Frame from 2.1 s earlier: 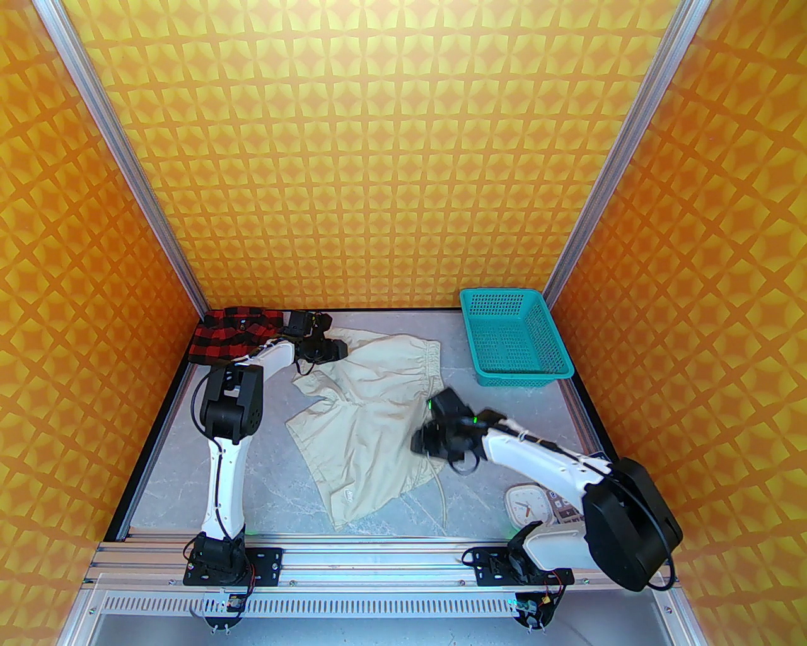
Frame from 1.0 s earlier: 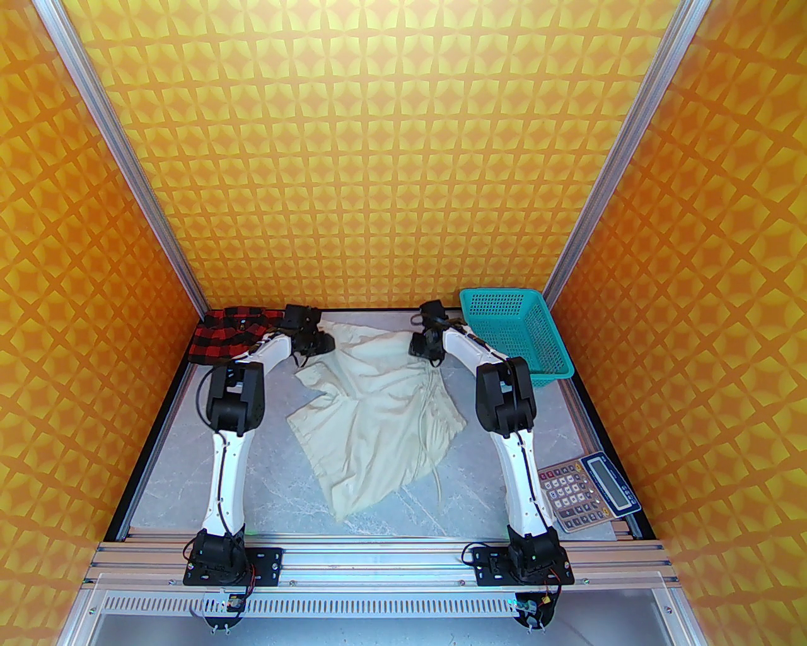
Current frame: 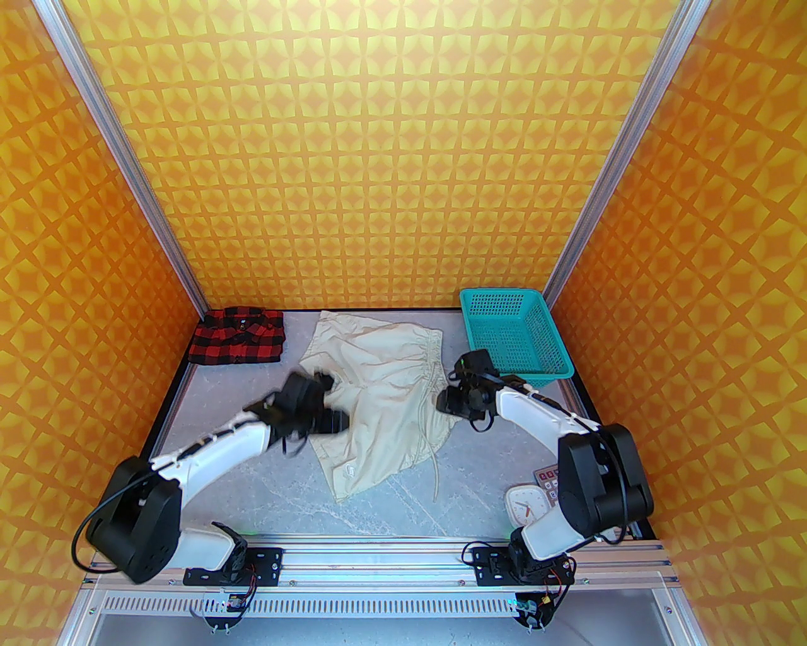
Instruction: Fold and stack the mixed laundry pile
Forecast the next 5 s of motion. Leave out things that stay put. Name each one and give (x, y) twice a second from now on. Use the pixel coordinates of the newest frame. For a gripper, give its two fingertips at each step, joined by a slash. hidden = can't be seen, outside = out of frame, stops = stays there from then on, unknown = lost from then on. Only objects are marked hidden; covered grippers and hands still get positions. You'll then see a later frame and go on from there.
left gripper: (348, 424)/(348, 419) (334, 450)/(334, 445) (332, 427)/(332, 421) (339, 350)/(339, 345) (334, 347)/(334, 342) (328, 344)/(328, 339) (315, 359)/(315, 354) (301, 379)/(301, 373) (288, 399)/(286, 392) (303, 409)/(302, 403) (315, 418)/(313, 413)
right gripper: (438, 408)/(438, 402) (444, 440)/(444, 435) (448, 447)/(448, 442) (427, 399)/(427, 394) (412, 382)/(412, 377) (398, 365)/(398, 360) (372, 365)/(372, 360) (344, 369)/(344, 364) (317, 373)/(315, 368) (338, 374)/(337, 368) (360, 374)/(359, 368)

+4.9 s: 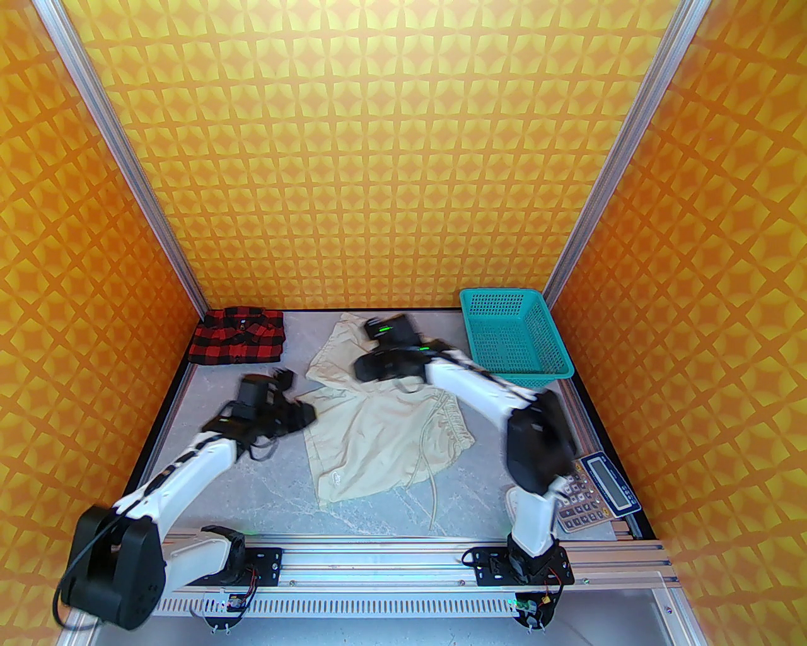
left gripper: (315, 416)/(314, 411) (313, 426)/(311, 421) (310, 436)/(309, 431) (309, 448)/(308, 442) (310, 460)/(310, 455) (311, 466)/(311, 461) (305, 473)/(314, 463) (298, 486)/(320, 470) (306, 487)/(322, 473) (311, 477)/(316, 470) (309, 454)/(309, 449)
right gripper: (356, 375)/(354, 368) (379, 373)/(378, 367) (402, 371)/(402, 365) (421, 389)/(421, 384) (439, 421)/(439, 416) (450, 451)/(450, 446) (460, 473)/(451, 463) (470, 479)/(450, 461) (469, 476)/(453, 457) (463, 462)/(457, 453) (465, 461)/(464, 456)

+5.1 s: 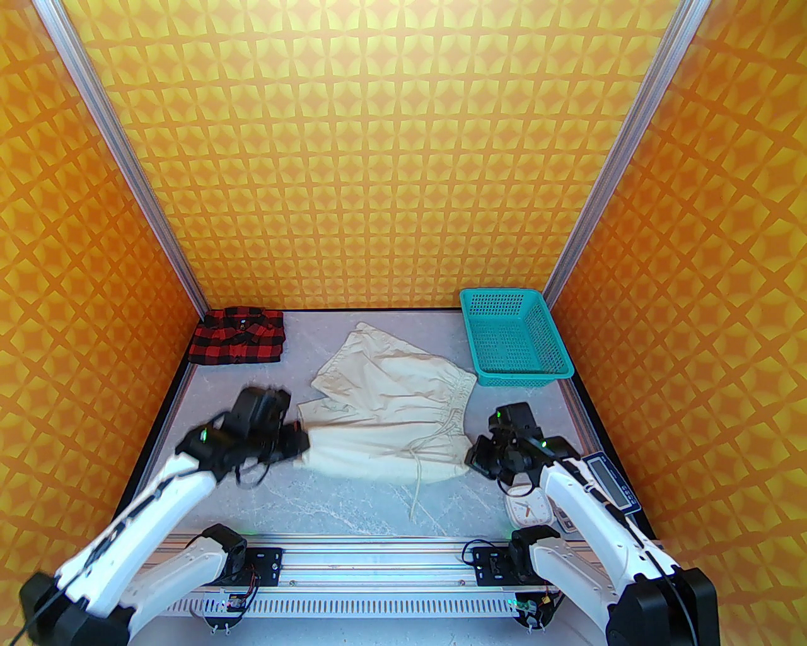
beige drawstring shorts: (387, 410) (382, 385) (383, 372) (386, 373) (388, 375) (391, 376) (392, 375) (390, 380) (388, 380) (377, 381) (347, 388)
left gripper: (308, 448)/(308, 443) (325, 338)/(325, 333) (349, 308)/(349, 303) (356, 321)/(356, 316) (362, 335)/(362, 330) (368, 348)/(368, 343) (376, 339)/(376, 334) (362, 346)/(362, 341) (372, 337)/(372, 332) (352, 380)/(353, 374) (322, 386)/(323, 381)
right gripper: (467, 463)/(465, 458) (464, 392)/(464, 387) (456, 372)/(455, 368) (443, 370)/(442, 365) (429, 367)/(428, 363) (415, 365)/(415, 360) (424, 363)/(424, 358) (424, 361)/(424, 356) (427, 375)/(427, 370) (425, 379)/(425, 374) (407, 387)/(407, 381)

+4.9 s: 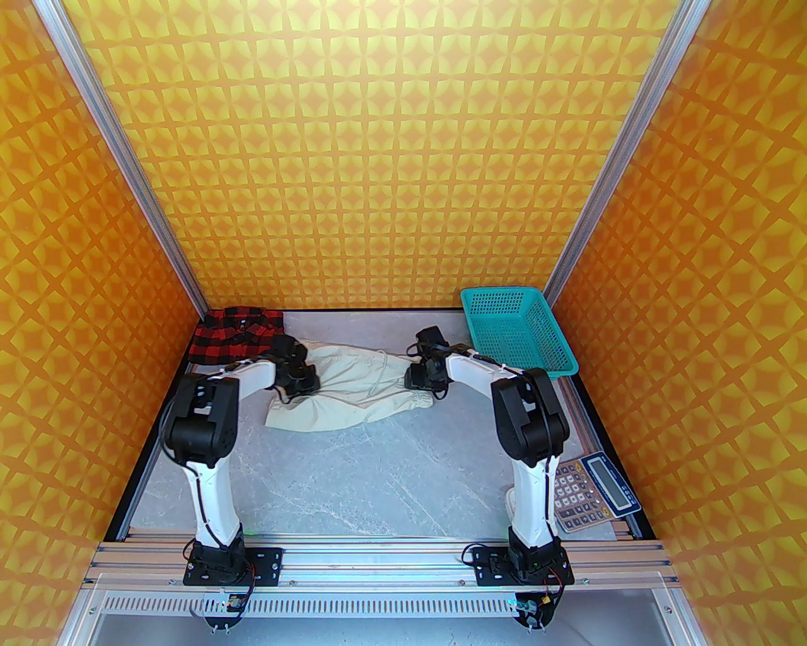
beige drawstring shorts: (347, 387) (349, 391) (349, 391) (349, 389) (348, 387) (347, 387) (345, 387) (370, 412) (395, 437) (417, 439) (416, 440)
left gripper: (318, 389)/(319, 384) (337, 375)/(337, 370) (360, 381)/(361, 376) (387, 400)/(389, 395) (414, 419)/(417, 414) (419, 425)/(421, 420) (417, 428)/(420, 423) (415, 420)/(417, 415) (414, 413)/(415, 408) (444, 418)/(445, 413) (430, 420)/(431, 415)
right gripper: (405, 386)/(405, 381) (418, 389)/(418, 383) (430, 399)/(429, 388) (440, 413)/(437, 394) (449, 427)/(445, 401) (440, 426)/(437, 402) (425, 420)/(425, 402) (444, 419)/(444, 408) (464, 418)/(464, 413) (467, 399)/(467, 394) (464, 401)/(464, 396)

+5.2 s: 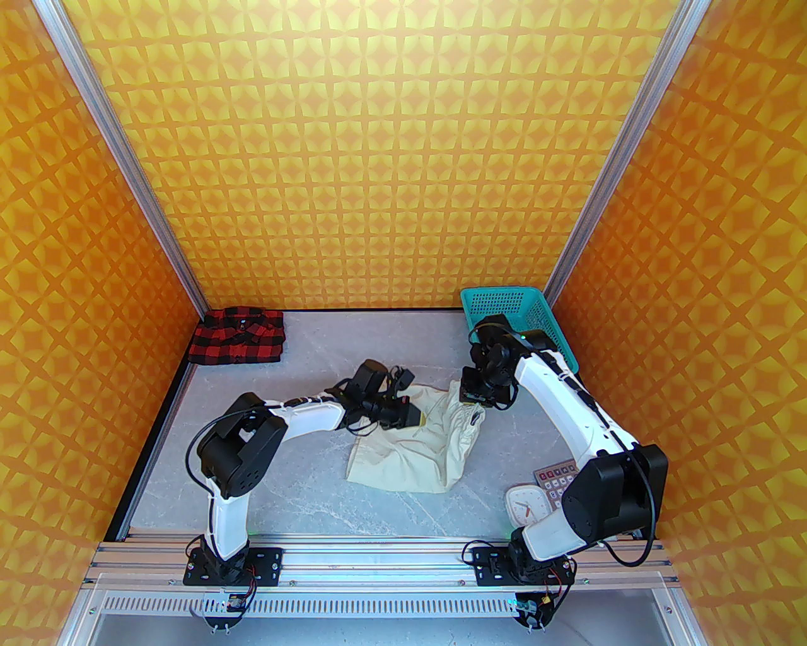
beige drawstring shorts: (415, 440) (407, 440) (407, 440) (402, 442) (394, 444) stops
left gripper: (425, 421)/(425, 416) (434, 452)/(435, 447) (434, 442)/(435, 437) (389, 422)/(389, 417) (352, 432)/(352, 426) (345, 450)/(346, 445) (345, 450)/(347, 445) (345, 445)/(345, 440) (347, 427)/(347, 420) (352, 434)/(352, 428) (357, 441)/(357, 435)
right gripper: (463, 402)/(463, 397) (443, 399)/(443, 394) (434, 386)/(434, 381) (427, 395)/(427, 390) (408, 405)/(407, 400) (380, 416)/(378, 411) (357, 425)/(355, 420) (364, 430)/(363, 424) (399, 431)/(398, 424) (397, 433)/(395, 426) (394, 435)/(393, 429)

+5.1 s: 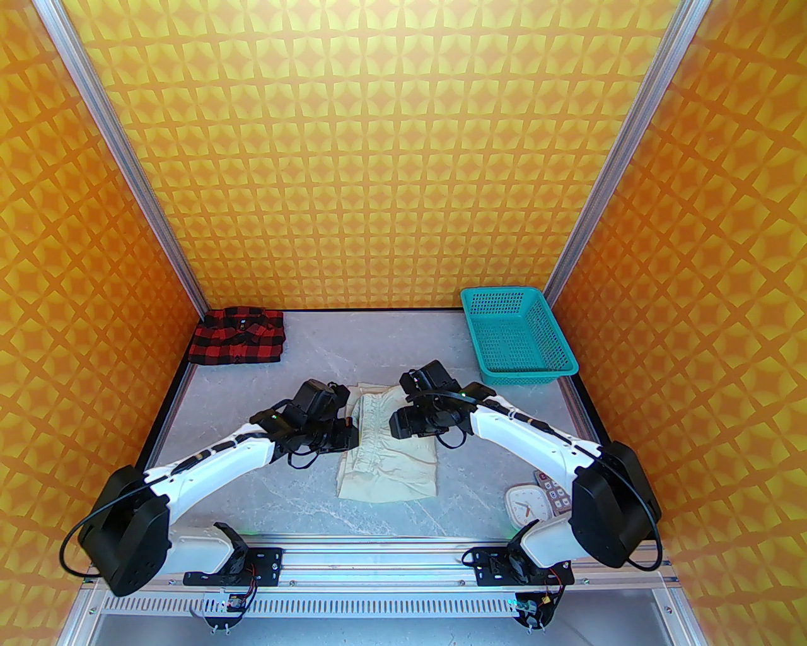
beige drawstring shorts: (388, 444) (388, 444) (388, 444) (388, 441) (390, 440) (387, 435) (381, 421) (374, 407) (339, 378) (285, 340) (249, 333)
left gripper: (358, 443)/(358, 437) (337, 449)/(344, 439) (303, 461)/(327, 440) (310, 467)/(334, 445) (328, 473)/(351, 447) (343, 453)/(362, 430) (351, 426)/(362, 411) (358, 400)/(362, 392) (333, 365)/(334, 360) (287, 325)/(288, 320) (243, 322)/(243, 316)
right gripper: (393, 435)/(392, 429) (374, 467)/(371, 459) (367, 503)/(366, 492) (369, 494)/(371, 483) (373, 489)/(380, 475) (375, 481)/(388, 463) (381, 466)/(403, 440) (388, 450)/(418, 418) (393, 436)/(427, 405) (398, 423)/(434, 399) (393, 403)/(425, 386)

